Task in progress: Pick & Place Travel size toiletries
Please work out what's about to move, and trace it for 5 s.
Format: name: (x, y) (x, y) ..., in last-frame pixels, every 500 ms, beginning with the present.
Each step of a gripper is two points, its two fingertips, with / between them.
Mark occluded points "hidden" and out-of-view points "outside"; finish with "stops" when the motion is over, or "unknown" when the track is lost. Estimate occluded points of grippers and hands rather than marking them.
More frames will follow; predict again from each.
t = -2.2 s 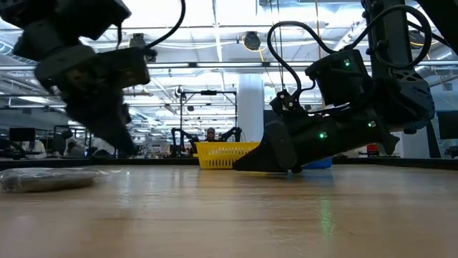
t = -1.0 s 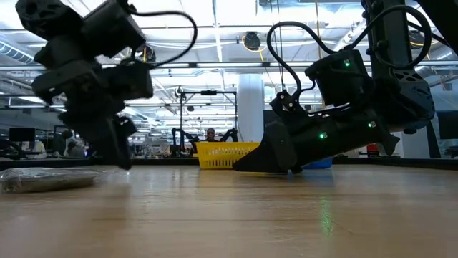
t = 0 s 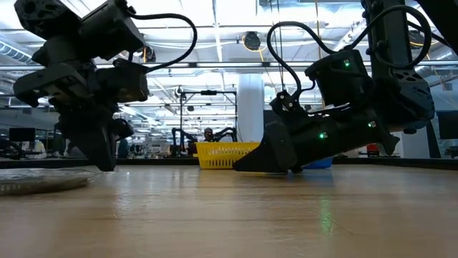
round dark toiletry in clear plastic bag: (40, 182) (120, 163) (208, 152) (217, 167) (217, 167) (215, 166) (205, 159) (214, 130) (230, 130) (238, 142) (239, 153)
robot's left gripper: (108, 171)/(108, 170) (161, 142)/(160, 142) (202, 93)/(202, 93) (202, 135)/(202, 136) (233, 157)/(232, 172) (225, 170)/(224, 179) (217, 160)/(217, 161) (215, 101)/(215, 101) (231, 89)/(231, 89) (229, 127)/(229, 127) (220, 140)/(224, 138)

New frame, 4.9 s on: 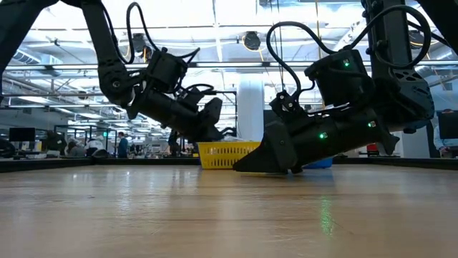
robot's left gripper: (222, 140)/(224, 139) (207, 125)/(216, 121) (230, 136)/(231, 136) (228, 139)/(229, 139) (217, 104)/(217, 104) (171, 98)/(171, 98) (133, 75)/(133, 75) (111, 80)/(111, 80) stops
robot's right gripper: (239, 166)/(245, 167) (239, 166)/(245, 167) (238, 165)/(244, 166) (239, 165)/(245, 166) (239, 167)/(245, 167) (239, 168)/(244, 169) (239, 168)/(245, 169) (239, 168)/(245, 169) (239, 168)/(245, 169) (288, 116)/(288, 119) (338, 68)/(338, 68)

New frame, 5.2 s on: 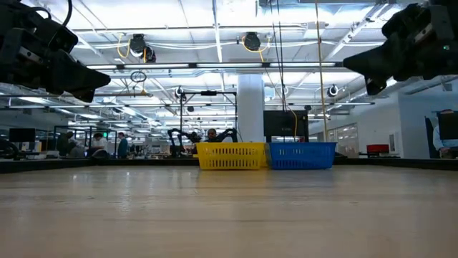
robot's left gripper: (110, 80)/(109, 80) (110, 80)/(109, 79) (110, 80)/(109, 80) (110, 80)/(109, 80) (111, 80)/(109, 79) (110, 80)/(110, 80) (109, 71)/(108, 70) (115, 78)/(114, 78) (108, 73)/(108, 73) stops
robot's right gripper: (345, 72)/(345, 72) (350, 83)/(350, 83) (354, 61)/(353, 61) (357, 75)/(356, 76) (356, 77)/(356, 77) (354, 69)/(354, 69) (354, 69)/(354, 69) (354, 69)/(354, 69) (354, 69)/(354, 69) (356, 68)/(356, 68) (372, 66)/(371, 66)

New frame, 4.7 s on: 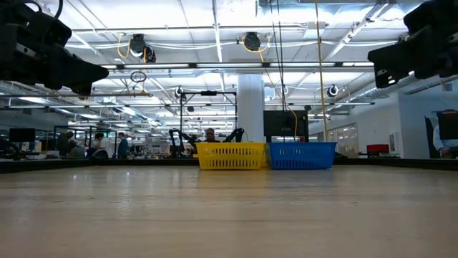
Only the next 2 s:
robot's right gripper: (368, 67)/(368, 67) (368, 61)/(368, 62) (360, 71)/(360, 71) (360, 74)/(360, 74) (360, 74)/(360, 74)

